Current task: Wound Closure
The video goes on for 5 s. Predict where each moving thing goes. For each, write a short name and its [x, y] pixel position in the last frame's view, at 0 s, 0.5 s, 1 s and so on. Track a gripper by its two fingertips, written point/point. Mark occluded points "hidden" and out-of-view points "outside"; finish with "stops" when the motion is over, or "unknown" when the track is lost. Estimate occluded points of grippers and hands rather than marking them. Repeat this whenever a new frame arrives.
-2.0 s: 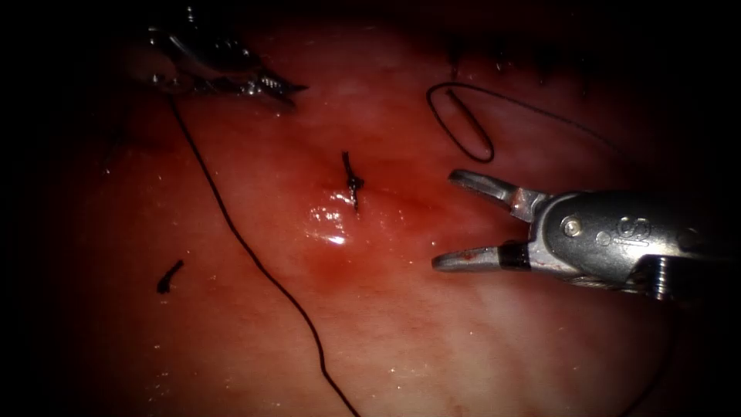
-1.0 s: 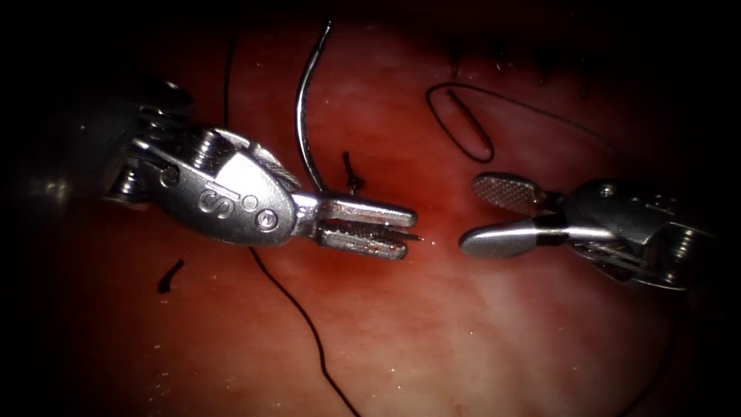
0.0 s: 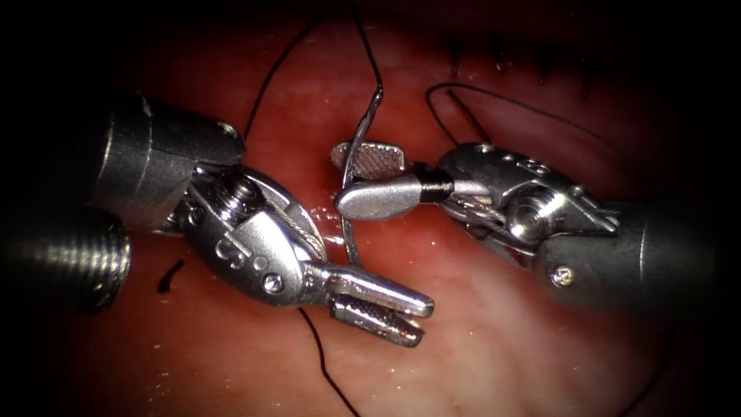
curved suture needle: [352, 214] [358, 222] [394, 207] [421, 205] [432, 193] [428, 157] [427, 131] [421, 132] [416, 133] [411, 161] [408, 207]
black suture thread: [276, 180] [276, 180] [287, 184] [299, 185] [305, 190] [307, 196] [315, 196] [315, 199] [315, 202] [318, 210] [323, 221]
left gripper: [432, 307]/[420, 338] [430, 321]/[418, 350] [402, 257]/[378, 356] [379, 209]/[371, 282] [374, 207]/[377, 242] [384, 240]/[386, 259] [386, 233]/[386, 249] [387, 233]/[387, 249] [388, 233]/[388, 249] [380, 231]/[380, 247] [366, 228]/[367, 244]
right gripper: [332, 155]/[337, 204] [310, 158]/[315, 176] [355, 145]/[358, 160] [391, 130]/[389, 148] [408, 110]/[403, 133] [406, 80]/[401, 105] [409, 62]/[403, 87] [404, 68]/[397, 93] [398, 75]/[391, 98] [392, 109]/[386, 131] [386, 160]/[382, 182]

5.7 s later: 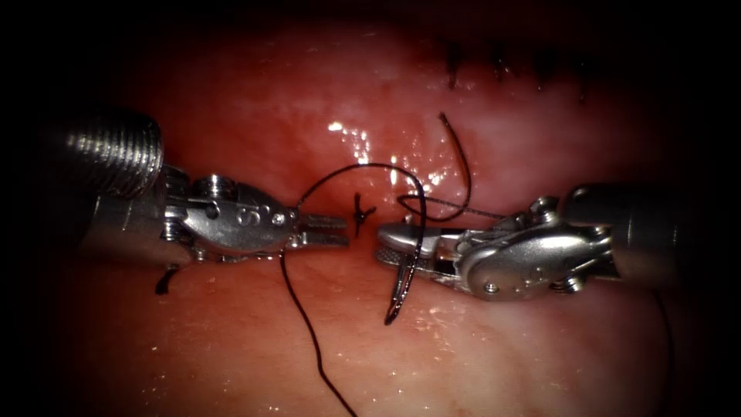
curved suture needle: [403, 271] [396, 251] [389, 232] [370, 229] [390, 217] [391, 215] [347, 297] [352, 299] [379, 280] [409, 261] [403, 267]
black suture thread: [330, 237] [330, 232] [330, 226] [318, 220] [326, 218] [326, 215] [324, 237] [328, 241] [334, 238] [347, 252] [354, 277]
left gripper: [346, 224]/[348, 240] [350, 228]/[352, 244] [353, 232]/[355, 248] [353, 234]/[355, 249] [354, 235]/[357, 250] [353, 237]/[355, 251] [348, 239]/[350, 254] [346, 239]/[347, 253] [346, 241]/[348, 254] [363, 256]/[364, 269] [365, 276]/[366, 292]
right gripper: [377, 233]/[376, 254] [374, 216]/[369, 240] [370, 199]/[362, 227] [353, 193]/[344, 229] [374, 184]/[361, 219] [377, 176]/[362, 210] [325, 258]/[322, 290] [331, 261]/[330, 292] [360, 238]/[355, 275] [391, 223]/[382, 259] [406, 225]/[394, 272]

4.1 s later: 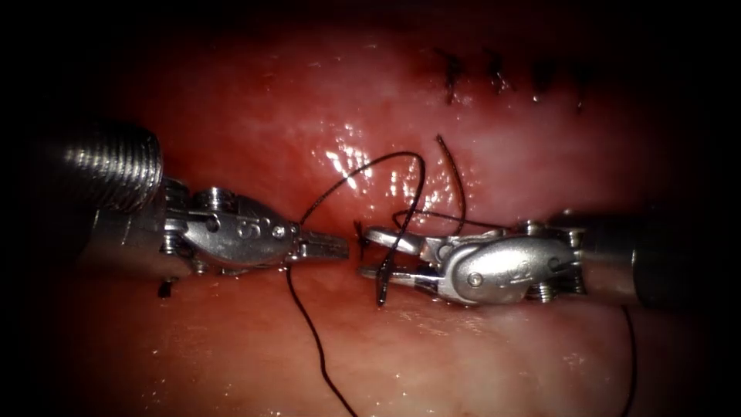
curved suture needle: [384, 276] [415, 257] [395, 273] [366, 293] [365, 284] [360, 283] [356, 287] [370, 272] [365, 269] [391, 278] [412, 259]
black suture thread: [336, 237] [350, 256] [355, 283] [356, 306] [352, 302] [348, 302] [351, 306] [353, 295] [351, 294] [376, 292] [403, 286]
left gripper: [346, 241]/[348, 255] [367, 259]/[368, 273] [362, 280]/[363, 297] [350, 298]/[352, 319] [349, 302]/[350, 320] [349, 305]/[350, 321] [353, 305]/[354, 322] [351, 308]/[351, 324] [351, 312]/[353, 329] [331, 344]/[329, 354] [330, 232]/[337, 265]
right gripper: [366, 234]/[360, 271] [398, 220]/[388, 256] [405, 228]/[394, 279] [405, 237]/[393, 305] [407, 226]/[395, 290] [391, 223]/[381, 269] [371, 230]/[366, 251] [412, 176]/[393, 241] [420, 184]/[387, 240] [431, 193]/[421, 210] [428, 188]/[420, 211]

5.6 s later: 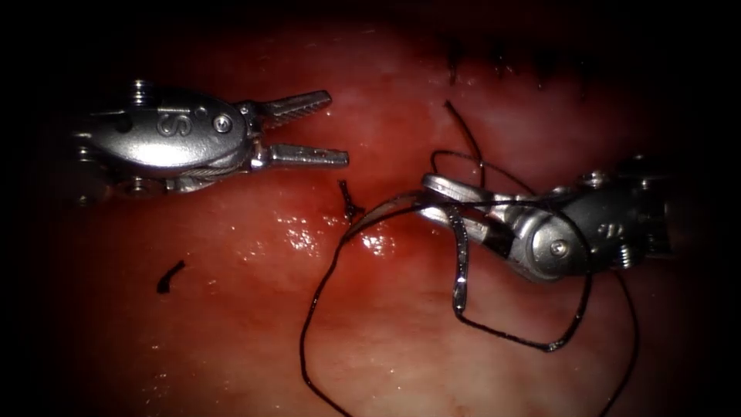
curved suture needle: [438, 236] [417, 235] [417, 240] [405, 231] [369, 194] [407, 237] [404, 239] [410, 249] [412, 257] [418, 256] [427, 249]
black suture thread: [434, 278] [426, 290] [424, 293] [414, 291] [386, 261] [406, 280] [394, 263] [399, 270] [400, 277] [408, 285] [423, 295]
left gripper: [329, 97]/[347, 159] [345, 120]/[365, 183] [376, 170]/[386, 220] [367, 190]/[372, 215] [332, 144]/[341, 167] [394, 213]/[400, 235] [402, 222]/[406, 244] [407, 229]/[410, 252] [410, 236]/[414, 258] [410, 232]/[416, 259] [408, 221]/[418, 257]
right gripper: [424, 181]/[419, 212] [406, 183]/[399, 214] [404, 184]/[394, 212] [419, 179]/[402, 221] [480, 120]/[438, 213] [465, 124]/[424, 215] [440, 157]/[409, 246] [418, 170]/[396, 251] [406, 172]/[386, 249] [406, 177]/[389, 239] [409, 189]/[399, 226]

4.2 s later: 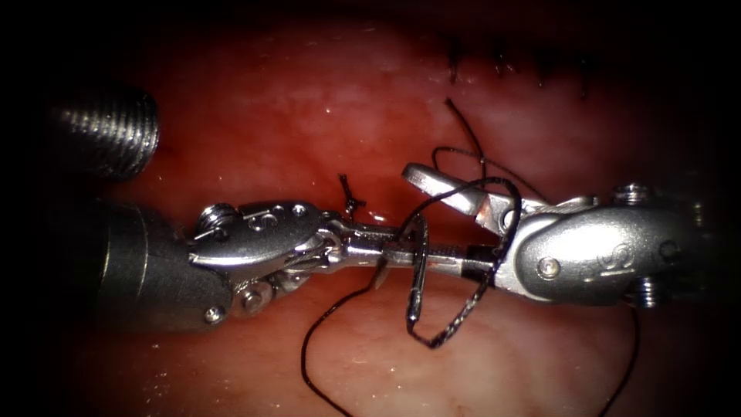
curved suture needle: [412, 259] [421, 253] [427, 244] [423, 227] [418, 210] [420, 212] [424, 219] [428, 226] [425, 222] [418, 227] [408, 240]
black suture thread: [399, 279] [414, 289] [425, 294] [417, 283] [409, 271] [406, 272] [405, 276] [403, 280] [400, 277] [399, 282] [399, 293]
left gripper: [411, 239]/[415, 261] [409, 228]/[416, 258] [408, 222]/[418, 258] [412, 240]/[419, 268] [415, 258]/[419, 278] [409, 265]/[414, 285] [401, 269]/[406, 290] [394, 273]/[399, 295] [396, 277]/[402, 299] [390, 278]/[395, 301] [377, 278]/[381, 303]
right gripper: [404, 170]/[383, 247] [407, 182]/[393, 234] [409, 189]/[400, 220] [406, 176]/[399, 204] [402, 164]/[398, 187] [404, 164]/[401, 186] [408, 168]/[405, 189] [411, 171]/[409, 192] [409, 166]/[407, 187] [401, 174]/[398, 195] [388, 191]/[384, 211]

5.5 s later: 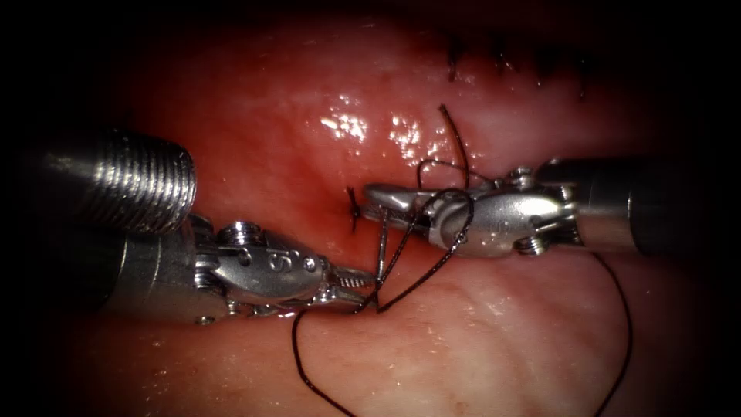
curved suture needle: [383, 243] [385, 244] [392, 238] [387, 238] [392, 248] [396, 257] [399, 264] [411, 263] [416, 261] [411, 256] [409, 250]
black suture thread: [380, 281] [376, 278] [381, 273] [374, 268] [378, 273] [382, 277] [384, 281] [390, 275] [392, 271] [389, 269] [387, 266]
left gripper: [374, 279]/[375, 305] [370, 280]/[373, 306] [370, 281]/[375, 306] [370, 282]/[375, 307] [370, 282]/[374, 307] [369, 283]/[373, 307] [370, 283]/[374, 307] [375, 268]/[378, 287] [381, 263]/[383, 279] [385, 269]/[387, 285] [383, 270]/[386, 286]
right gripper: [365, 191]/[362, 212] [364, 196]/[362, 215] [374, 191]/[367, 212] [367, 195]/[361, 216] [371, 207]/[367, 227] [375, 220]/[373, 238] [376, 227]/[381, 242] [404, 203]/[401, 246] [418, 188]/[411, 249] [406, 195]/[401, 242] [397, 205]/[390, 234]

